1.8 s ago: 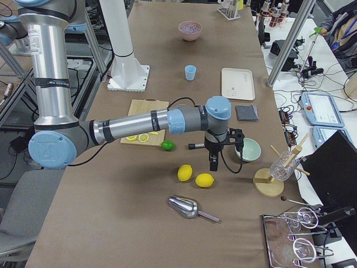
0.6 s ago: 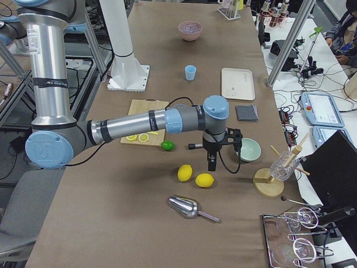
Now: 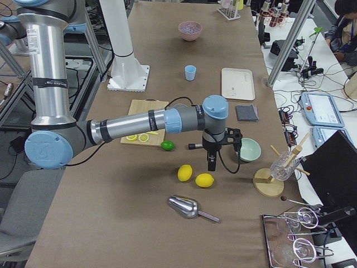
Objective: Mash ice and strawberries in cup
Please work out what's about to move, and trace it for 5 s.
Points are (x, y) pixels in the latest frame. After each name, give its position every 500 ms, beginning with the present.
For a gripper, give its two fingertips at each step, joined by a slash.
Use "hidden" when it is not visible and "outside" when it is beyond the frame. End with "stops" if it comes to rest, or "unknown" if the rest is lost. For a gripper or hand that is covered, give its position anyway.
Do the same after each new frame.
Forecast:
robot's left gripper: outside/(220, 2) outside outside/(219, 2) outside/(213, 5) (212, 12)/(207, 17) (204, 24)/(197, 27) (197, 28)/(189, 30) (193, 30)/(187, 32) (191, 30)/(185, 31) stops
robot's right gripper: (211, 152)/(211, 170) (211, 153)/(211, 171) (213, 152)/(213, 170) (214, 147)/(215, 165) (213, 145)/(214, 163) (209, 149)/(209, 166) (207, 151)/(206, 169) (206, 152)/(205, 170) (203, 151)/(202, 169) stops

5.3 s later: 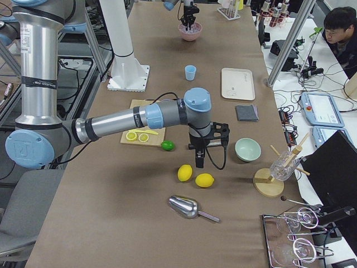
clear ice cube: (189, 30) (195, 28) (203, 29) (207, 35) (202, 45) (198, 55) (194, 62) (191, 65) hidden hidden hidden
robot's left gripper: (190, 32)/(188, 32) (195, 29)/(192, 30) (206, 30)/(203, 30) (211, 36)/(209, 36) (208, 48)/(206, 49) (201, 58)/(199, 58) (194, 65)/(192, 66) (192, 67)/(190, 68) (193, 67)/(190, 68) (199, 62)/(191, 64) (208, 51)/(199, 54)

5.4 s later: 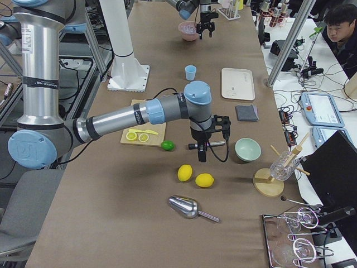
robot's left gripper: (210, 39)/(201, 41) (208, 31)/(199, 33) (205, 28)/(196, 30) (202, 27)/(193, 28) (200, 29)/(191, 30) (199, 32)/(190, 33) (198, 32)/(190, 33) (196, 33)/(191, 33) (193, 33)/(193, 33) (191, 31)/(190, 31) (195, 30)/(188, 31)

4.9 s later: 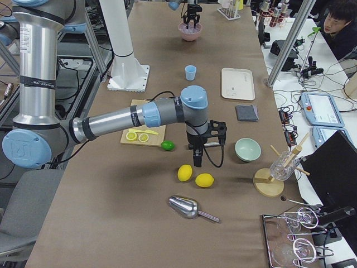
clear ice cube: (191, 30) (191, 30) (191, 30) (191, 30) (191, 30) (191, 29) (194, 28) (199, 24) (205, 25) (203, 36) (200, 46)
robot's left gripper: (194, 30)/(188, 31) (196, 30)/(187, 31) (196, 31)/(187, 32) (196, 32)/(187, 33) (193, 33)/(189, 34) (193, 32)/(188, 32) (195, 29)/(191, 29) (202, 25)/(197, 25) (208, 26)/(203, 26) (207, 37)/(202, 38) (201, 52)/(196, 52)

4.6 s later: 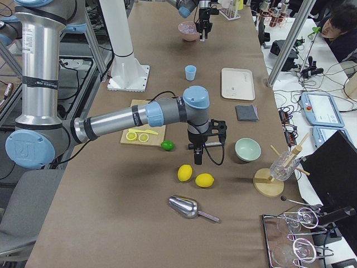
clear ice cube: (203, 39) (199, 48) (194, 57) (191, 64) hidden hidden hidden hidden hidden hidden hidden
robot's left gripper: (206, 41)/(201, 41) (199, 55)/(195, 55) (195, 61)/(190, 62) (194, 65)/(190, 66) (193, 66)/(189, 68) (194, 66)/(187, 68) (201, 59)/(192, 62) (213, 44)/(205, 47) (221, 29)/(215, 32) (223, 16)/(219, 20) (225, 9)/(222, 14)
robot's right gripper: (200, 147)/(199, 164) (200, 146)/(200, 163) (200, 146)/(200, 163) (200, 146)/(200, 163) (200, 146)/(200, 163) (200, 146)/(200, 163) (203, 141)/(203, 158) (203, 134)/(204, 151) (206, 126)/(209, 143) (209, 106)/(214, 119) (207, 100)/(212, 111)

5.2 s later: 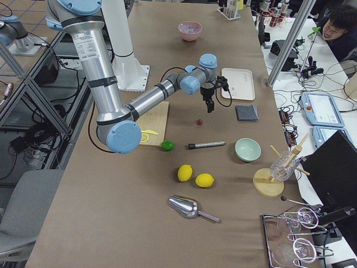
red strawberry: (200, 122) (200, 122) (200, 122) (200, 122) (199, 121) (199, 121) (202, 113) (206, 106) (208, 94) (209, 78) (207, 70)
robot's right gripper: (205, 101)/(210, 113) (201, 109)/(205, 119) (200, 115)/(204, 125) (201, 117)/(204, 126) (200, 117)/(204, 126) (202, 119)/(203, 122) (204, 118)/(205, 120) (209, 109)/(210, 111) (213, 92)/(214, 94) (213, 75)/(215, 77) (209, 66)/(210, 68)

